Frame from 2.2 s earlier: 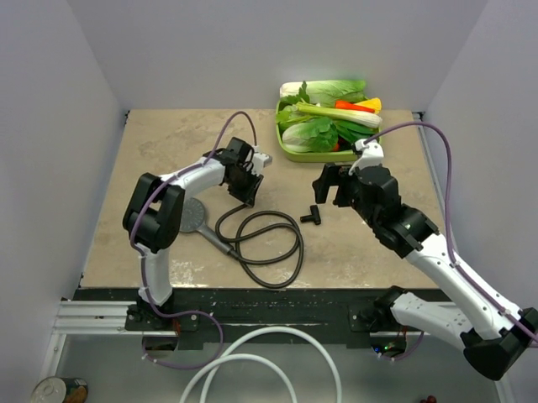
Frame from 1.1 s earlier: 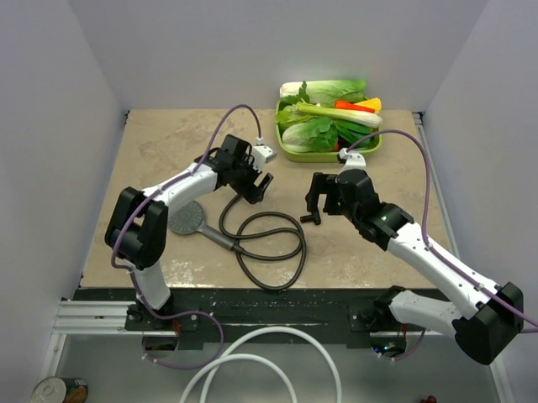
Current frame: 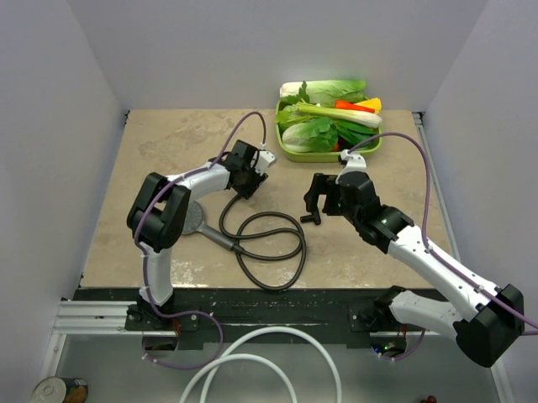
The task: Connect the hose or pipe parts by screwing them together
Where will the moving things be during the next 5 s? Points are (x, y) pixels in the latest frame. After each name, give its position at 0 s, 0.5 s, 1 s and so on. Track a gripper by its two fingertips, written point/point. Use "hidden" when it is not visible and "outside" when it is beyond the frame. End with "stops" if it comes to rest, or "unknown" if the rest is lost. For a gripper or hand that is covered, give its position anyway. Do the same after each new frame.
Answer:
black T-shaped connector: (313, 216) (313, 216) (313, 216) (313, 216) (313, 216) (313, 216) (312, 216) (309, 215) (304, 208) (303, 208) (299, 207)
dark flexible shower hose: (265, 244) (265, 244) (268, 246) (272, 249) (276, 252) stops
robot's left gripper: (244, 186)/(252, 194) (246, 188)/(250, 192) (250, 189)/(253, 191) (250, 176)/(253, 180) (256, 215)/(257, 220) (253, 222)/(254, 227) (252, 228)/(252, 233) (249, 234)/(249, 239) (247, 234)/(247, 239) (244, 231)/(245, 236) (243, 229)/(243, 234)
robot's right gripper: (306, 196)/(334, 197) (306, 199)/(333, 199) (312, 197)/(339, 203) (312, 198)/(338, 201) (311, 206)/(335, 208) (309, 208)/(327, 209) (312, 206)/(319, 206) (308, 206)/(315, 206) (304, 204)/(310, 203) (300, 204)/(314, 201) (302, 205)/(306, 204)

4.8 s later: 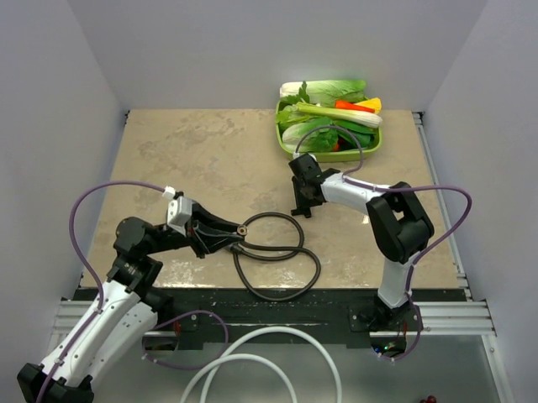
black T-shaped connector: (303, 208) (287, 203) (269, 196) (255, 205) (244, 221) (234, 231) stops
robot's left gripper: (243, 230)/(243, 235) (240, 231)/(241, 236) (238, 245)/(238, 250) (234, 246)/(234, 251) (232, 233)/(232, 240) (233, 235)/(232, 241) (233, 236)/(232, 242) (232, 235)/(231, 241) (232, 235)/(231, 240) (233, 231)/(232, 236) (233, 230)/(232, 235)
robot's right gripper: (302, 205)/(310, 204) (293, 197)/(298, 196) (268, 168)/(271, 162) (245, 208)/(243, 200) (238, 224)/(233, 216) (228, 227)/(224, 220) (224, 226)/(219, 220) (224, 228)/(219, 221) (224, 226)/(220, 219) (232, 225)/(228, 216) (230, 224)/(227, 215)

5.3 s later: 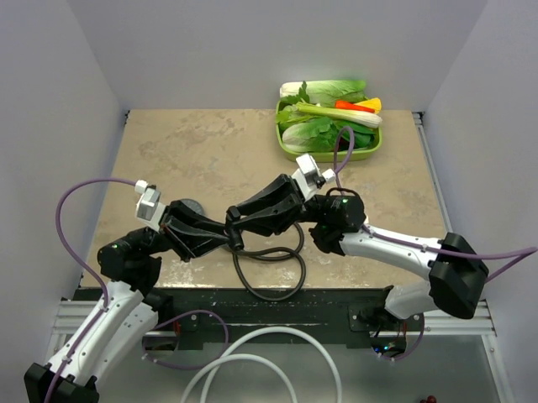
black T-shaped connector: (235, 228) (232, 223) (229, 217) (230, 213) (230, 209) (230, 204) (228, 199) (231, 200) (230, 203) (227, 202) (228, 222)
robot's left gripper: (232, 230)/(231, 235) (231, 226)/(230, 231) (231, 222)/(231, 227) (232, 219)/(232, 224) (231, 215)/(231, 220) (232, 212)/(232, 217) (230, 210)/(231, 214) (233, 212)/(233, 217) (231, 210)/(232, 214) (230, 209)/(231, 213) (229, 216)/(230, 221)
robot's right gripper: (231, 222)/(228, 214) (233, 219)/(232, 211) (226, 211)/(225, 203) (227, 207)/(227, 200) (227, 203)/(229, 196) (227, 200)/(230, 194) (221, 196)/(227, 191) (228, 197)/(236, 194) (222, 202)/(238, 196) (223, 202)/(234, 198) (225, 196)/(234, 193)

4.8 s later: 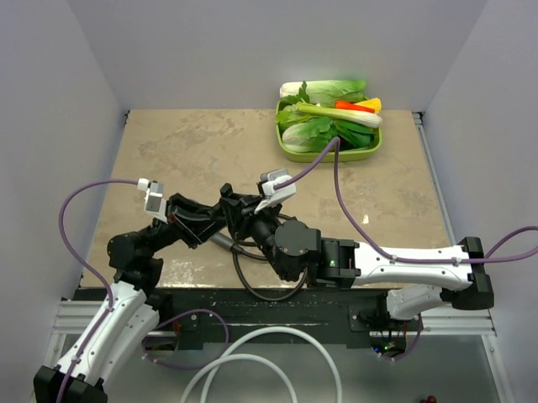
black T-shaped connector: (227, 199) (230, 263) (235, 291) hidden hidden hidden hidden (303, 201) (317, 210) (332, 218) (332, 218)
robot's left gripper: (231, 213)/(231, 217) (227, 220)/(227, 226) (230, 218)/(231, 223) (214, 195)/(218, 197) (218, 201)/(221, 204) (217, 206)/(220, 210) (217, 207)/(220, 211) (216, 208)/(220, 212) (218, 211)/(221, 215) (220, 215)/(223, 219) (222, 215)/(224, 219)
robot's right gripper: (223, 197)/(233, 193) (231, 198)/(231, 198) (270, 202)/(279, 199) (231, 292)/(241, 278) (229, 305)/(241, 294) (220, 286)/(233, 277) (224, 284)/(230, 281) (270, 201)/(277, 199) (326, 216)/(332, 215) (317, 208)/(339, 203) (322, 213)/(337, 210)

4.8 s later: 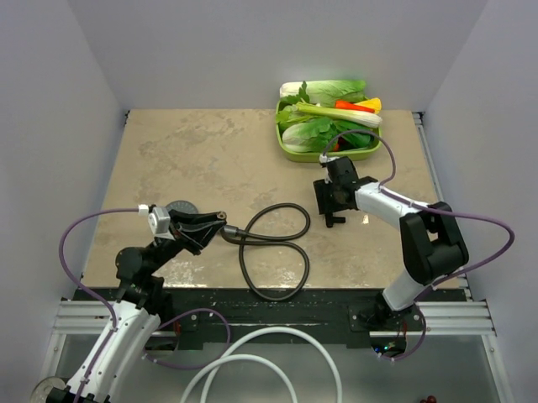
black T-shaped connector: (332, 218) (331, 216) (296, 214) (246, 211) (228, 214) (218, 222) (212, 225) stops
robot's left gripper: (222, 215)/(224, 219) (222, 215)/(225, 219) (225, 224)/(227, 230) (224, 237)/(225, 243) (223, 234)/(223, 240) (222, 238)/(222, 244) (220, 237)/(220, 244) (217, 235)/(217, 242) stops
robot's right gripper: (321, 210)/(337, 206) (323, 212)/(327, 211) (272, 182)/(275, 178) (228, 203)/(227, 194) (228, 224)/(223, 213) (212, 227)/(208, 220) (212, 226)/(207, 219) (208, 229)/(203, 222) (206, 227)/(202, 218) (206, 226)/(202, 217) (212, 227)/(208, 217)

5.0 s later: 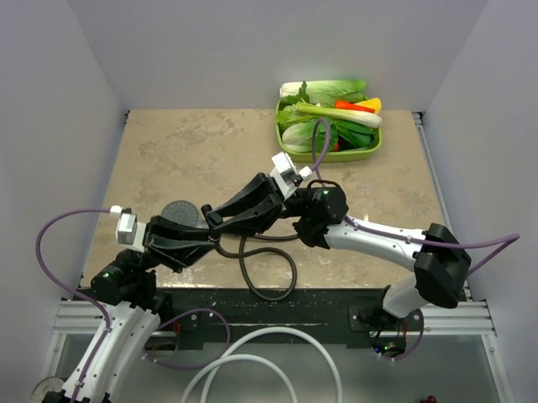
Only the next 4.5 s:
black T-shaped connector: (212, 222) (212, 216) (213, 210) (217, 205) (222, 203) (221, 233) (240, 190) (215, 240) (210, 244) (202, 235)
robot's left gripper: (217, 233)/(217, 239) (216, 229)/(217, 235) (217, 224)/(218, 230) (218, 218)/(219, 224) (218, 214)/(219, 219) (207, 201)/(209, 205) (214, 227)/(214, 233) (212, 241)/(211, 248) stops
robot's right gripper: (213, 226)/(209, 217) (207, 219)/(206, 210) (205, 214)/(206, 205) (203, 211)/(207, 202) (207, 207)/(212, 199) (206, 238)/(210, 229) (238, 193)/(240, 181) (214, 260)/(207, 248) (210, 252)/(202, 241) (204, 239)/(197, 231)

